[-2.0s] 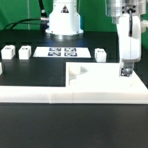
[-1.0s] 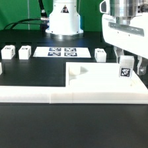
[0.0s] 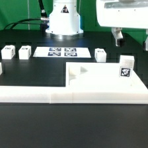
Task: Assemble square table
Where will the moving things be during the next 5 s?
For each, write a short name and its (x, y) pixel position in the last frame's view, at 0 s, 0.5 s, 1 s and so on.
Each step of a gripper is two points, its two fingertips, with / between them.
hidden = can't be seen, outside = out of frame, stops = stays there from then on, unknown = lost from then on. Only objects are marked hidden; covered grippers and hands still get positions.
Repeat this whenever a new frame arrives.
gripper: (123, 46)/(145, 49) (122, 45)/(146, 47) (111, 47)/(138, 48) (107, 49)/(134, 48) (98, 51)/(121, 50) (94, 55)/(116, 54) (95, 55)/(115, 56) (94, 50)/(114, 51) (91, 50)/(110, 51) (94, 53)/(113, 51) (94, 53)/(113, 51)

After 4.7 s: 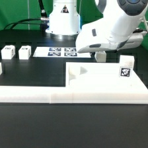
white table leg: (100, 55) (100, 55) (101, 55) (102, 55) (101, 55) (91, 34) (85, 28) (80, 23) (75, 26) (73, 36) (72, 44)
gripper: (95, 53)/(113, 51) (93, 53)/(112, 53) (93, 54)/(111, 55) (97, 55)/(105, 55) (97, 55)/(105, 55) (86, 34)/(95, 33) (79, 24)/(89, 24) (73, 14)/(85, 13) (66, 22)/(79, 22) (69, 35)/(81, 34) (63, 41)/(76, 41)

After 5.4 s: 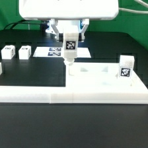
white table leg: (70, 45) (68, 49) (68, 52) (76, 58) (78, 62) (78, 65) (73, 68) (70, 68) stops
white table leg: (126, 71) (126, 71) (126, 71) (125, 71) (125, 71) (124, 70) (120, 70) (118, 70) stops
white square tabletop: (98, 76) (98, 76) (98, 76) (98, 76) (97, 76) (96, 76) (92, 76) (91, 76) stops
gripper: (63, 42)/(76, 41) (60, 45)/(73, 45) (58, 48)/(71, 48) (69, 55)/(81, 54) (69, 60)/(82, 60) (70, 63)/(83, 63) (64, 66)/(77, 67) (59, 66)/(81, 67) (56, 66)/(85, 67) (53, 62)/(82, 62) (59, 56)/(88, 52)

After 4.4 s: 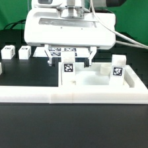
white table leg: (69, 68) (70, 68) (71, 68) (71, 68) (72, 68) (74, 68) (75, 69) (76, 69) (78, 69) stops
white table leg: (118, 70) (118, 70) (118, 70) (118, 70) (119, 70) (123, 69) (126, 71) stops
white square tabletop: (91, 76) (91, 76) (91, 76) (91, 76) (91, 75) (95, 75) (99, 76) stops
gripper: (55, 65)/(84, 67) (53, 56)/(82, 52) (64, 70)/(92, 66) (58, 71)/(87, 67) (63, 69)/(83, 66) (67, 69)/(79, 68) (69, 68)/(78, 70) (72, 67)/(76, 70) (63, 64)/(82, 67) (59, 62)/(87, 64) (63, 63)/(92, 62)

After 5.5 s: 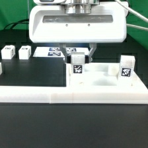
white table leg: (77, 69) (76, 69) (76, 69) (77, 69) (77, 69) (75, 69) (73, 69) (71, 69) (76, 69) (77, 70) (77, 70)
white table leg: (126, 71) (126, 71) (126, 70) (126, 70) (126, 70) (124, 70) (122, 70) (120, 71) (126, 70) stops
white square tabletop: (99, 76) (99, 76) (98, 76) (98, 76) (98, 76) (97, 75) (96, 75) (94, 75) (98, 75) stops
gripper: (71, 63)/(84, 63) (69, 62)/(79, 64) (71, 61)/(74, 65) (68, 60)/(79, 67) (57, 62)/(81, 65) (59, 63)/(88, 63) (56, 66)/(84, 65) (64, 66)/(77, 66) (72, 65)/(81, 67) (76, 66)/(78, 70) (76, 65)/(78, 71)

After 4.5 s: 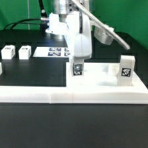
gripper: (76, 66)/(78, 70) (76, 65)/(78, 71) (70, 63)/(86, 69) (66, 65)/(92, 67) (65, 67)/(92, 67) (71, 67)/(84, 68) (72, 66)/(79, 70) (76, 66)/(77, 70) (78, 64)/(79, 72) (72, 65)/(86, 72) (67, 67)/(93, 71)

